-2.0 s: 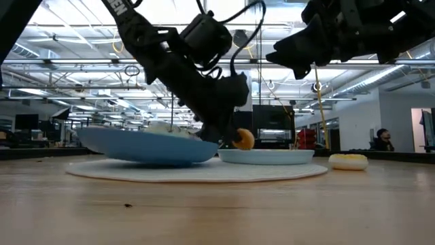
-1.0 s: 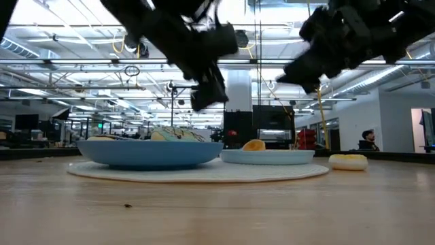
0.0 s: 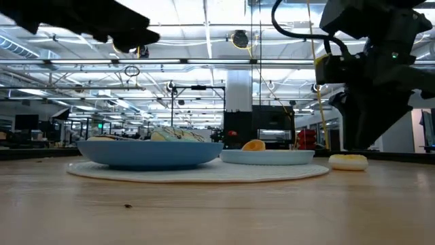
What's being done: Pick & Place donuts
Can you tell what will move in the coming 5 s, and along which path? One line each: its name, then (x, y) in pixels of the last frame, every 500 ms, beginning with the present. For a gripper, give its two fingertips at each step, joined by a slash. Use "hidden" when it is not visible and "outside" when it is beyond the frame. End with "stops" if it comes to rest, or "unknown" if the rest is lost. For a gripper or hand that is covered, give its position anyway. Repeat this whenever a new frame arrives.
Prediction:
white donut with yellow drizzle: (348, 162) (348, 162) (348, 162) (347, 161) (314, 126) (261, 111) (260, 148) hidden hidden hidden hidden
robot's left gripper: (164, 37)/(156, 24) (142, 41)/(135, 28) (137, 46)/(129, 34) stops
robot's right gripper: (357, 140)/(348, 139) (364, 159)/(344, 152) (353, 160)/(337, 155) (349, 157)/(337, 153) (314, 117)/(308, 119) (262, 114)/(259, 115) (264, 140)/(261, 139) (348, 102)/(336, 115) outside outside outside

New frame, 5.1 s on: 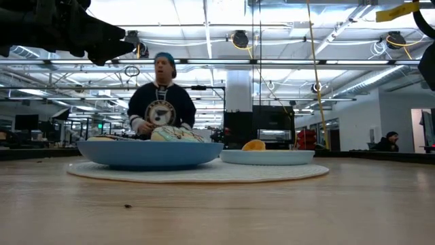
pale cream donut: hidden hidden hidden (359, 122) (318, 116) (291, 121) (291, 135) (290, 149) stops
robot's right gripper: outside outside outside (392, 135)/(385, 136) (302, 85)/(302, 85) (280, 119)/(281, 119) (285, 130)/(287, 129) (265, 121)/(269, 126) (252, 129)/(257, 137) (262, 83)/(260, 100) (316, 27)/(304, 49)

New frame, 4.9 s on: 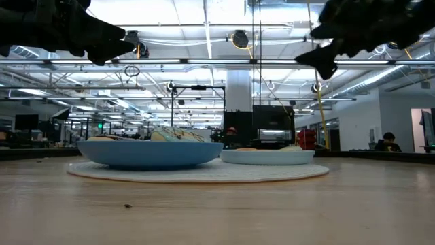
robot's left gripper: (137, 45)/(130, 33) (137, 49)/(130, 36) (136, 54)/(127, 38) (119, 51)/(108, 35) (115, 64)/(104, 48) stops
robot's right gripper: (306, 36)/(297, 57) (342, 27)/(324, 47) (340, 31)/(324, 48) (340, 41)/(327, 56) (335, 63)/(326, 73) (332, 68)/(326, 79) stops

